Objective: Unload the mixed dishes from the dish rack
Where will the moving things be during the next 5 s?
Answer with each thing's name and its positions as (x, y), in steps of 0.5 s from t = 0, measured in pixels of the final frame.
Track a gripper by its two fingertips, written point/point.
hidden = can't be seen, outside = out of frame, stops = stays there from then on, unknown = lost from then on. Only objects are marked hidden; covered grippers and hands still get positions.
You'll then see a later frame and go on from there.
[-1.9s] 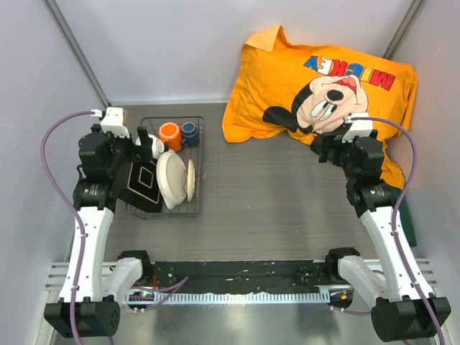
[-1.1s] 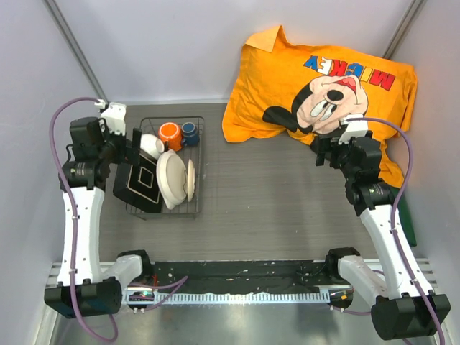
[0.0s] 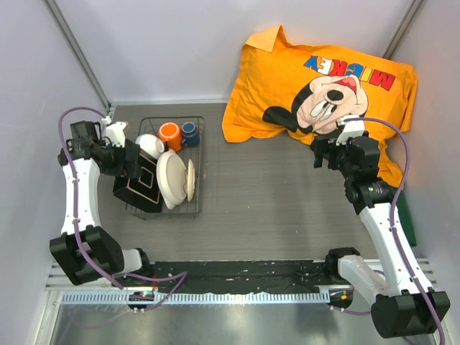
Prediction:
square floral plate with black underside: (139, 178) (139, 177) (139, 177) (139, 175) (138, 170) (137, 165) (131, 145) (129, 124) (165, 125) hidden (258, 158)
robot's left gripper: (119, 170)/(142, 173) (127, 172)/(140, 173) (132, 172)/(140, 172) (135, 170)/(141, 170) (136, 163)/(140, 163) (136, 159)/(139, 158) (133, 149)/(136, 148) (126, 121)/(130, 120) (165, 121)/(169, 122) (214, 136)/(217, 139) (249, 157)/(250, 161)
robot's right gripper: (316, 150)/(345, 146) (316, 150)/(344, 146) (316, 150)/(345, 146) (316, 150)/(345, 146) (316, 150)/(344, 146) (316, 150)/(344, 146) (316, 150)/(344, 146) (316, 151)/(344, 147) (319, 149)/(347, 145) (331, 145)/(361, 145) (341, 145)/(370, 148)

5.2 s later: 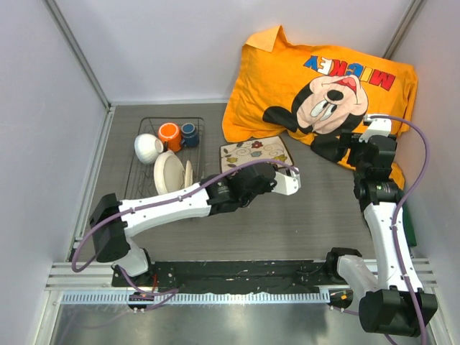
square floral plate with black underside: (258, 158) (272, 176) (283, 185) (287, 189) (292, 190) (292, 192) (290, 195) (290, 197) stops
robot's left gripper: (258, 164)/(259, 168) (275, 190)/(275, 193) (285, 196)/(284, 199) (288, 200)/(287, 203) (294, 202)/(293, 204) (295, 201)/(293, 205) (294, 197)/(290, 209) (294, 198)/(290, 215) (295, 202)/(291, 222) (294, 205)/(290, 227) (292, 186)/(293, 214)

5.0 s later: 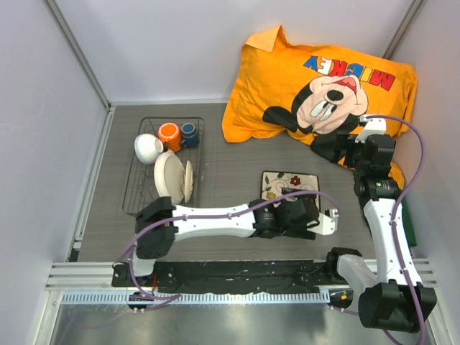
robot's left gripper: (294, 192)/(294, 219) (233, 131)/(251, 154) (152, 130)/(181, 142) (140, 160)/(167, 166) (150, 167)/(175, 171) (156, 167)/(175, 170) (162, 170)/(177, 172) (165, 171)/(175, 172) stops

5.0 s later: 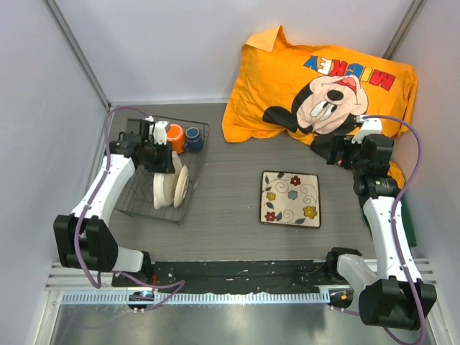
cream dish with blue centre: (167, 179) (167, 176) (167, 174) (165, 171) (164, 168) (163, 168) (161, 169) (160, 170) (161, 169) (162, 167) (164, 162)
wire dish rack: (163, 169) (163, 168) (162, 166) (161, 165) (160, 164) (159, 164) (159, 165) (159, 165) (160, 164) (161, 163) (162, 160)
small cream plate: (181, 186) (182, 185) (183, 183) (180, 181) (177, 180) (175, 181) (172, 182) (171, 183) (172, 181) (173, 181) (178, 177)
robot's left gripper: (168, 170)/(175, 170) (168, 166)/(175, 166) (167, 163)/(174, 163) (166, 161)/(173, 160) (164, 158)/(170, 158) (162, 159)/(169, 160) (160, 161)/(167, 161) (161, 161)/(167, 162) (163, 158)/(169, 160) (163, 158)/(169, 158) (165, 151)/(172, 150)

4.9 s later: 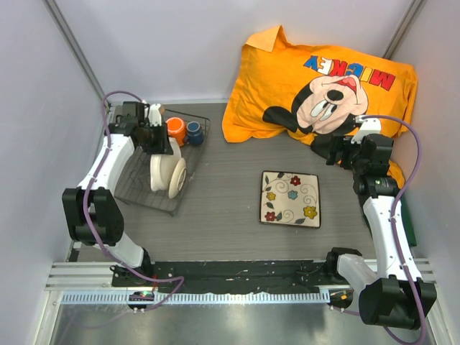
cream dish with blue centre: (165, 163) (163, 156) (162, 155) (160, 153) (161, 153) (161, 151) (158, 145) (150, 136) (152, 128) (182, 132) hidden
blue mug: (194, 133) (192, 128) (190, 127) (187, 127) (187, 127) (187, 127) (187, 127) (187, 127) (187, 127) hidden (187, 127)
robot's left gripper: (165, 152)/(172, 152) (160, 144)/(166, 142) (158, 144)/(165, 141) (157, 142)/(164, 141) (161, 143)/(168, 142) (160, 144)/(167, 144) (158, 135)/(165, 135) (153, 128)/(160, 128) (154, 120)/(161, 121) (191, 127)/(197, 131) (233, 143)/(238, 149)

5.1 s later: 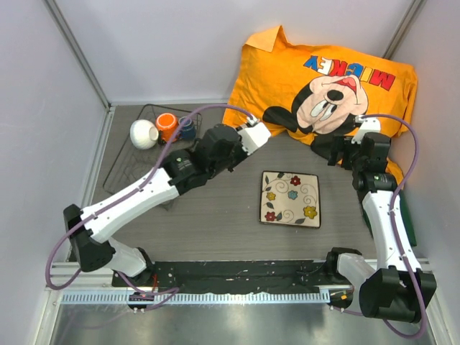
cream dish with blue centre: hidden (277, 178) (286, 187) (286, 191) (286, 197) (287, 200) stops
robot's left gripper: (238, 144)/(243, 151) (272, 178)/(274, 185) (292, 195)/(291, 202) (292, 202)/(291, 207) (291, 208)/(290, 213) (292, 210)/(291, 215) (296, 209)/(294, 218) (293, 209)/(289, 223) (290, 212)/(286, 227) (294, 216)/(290, 232) (294, 216)/(290, 233)

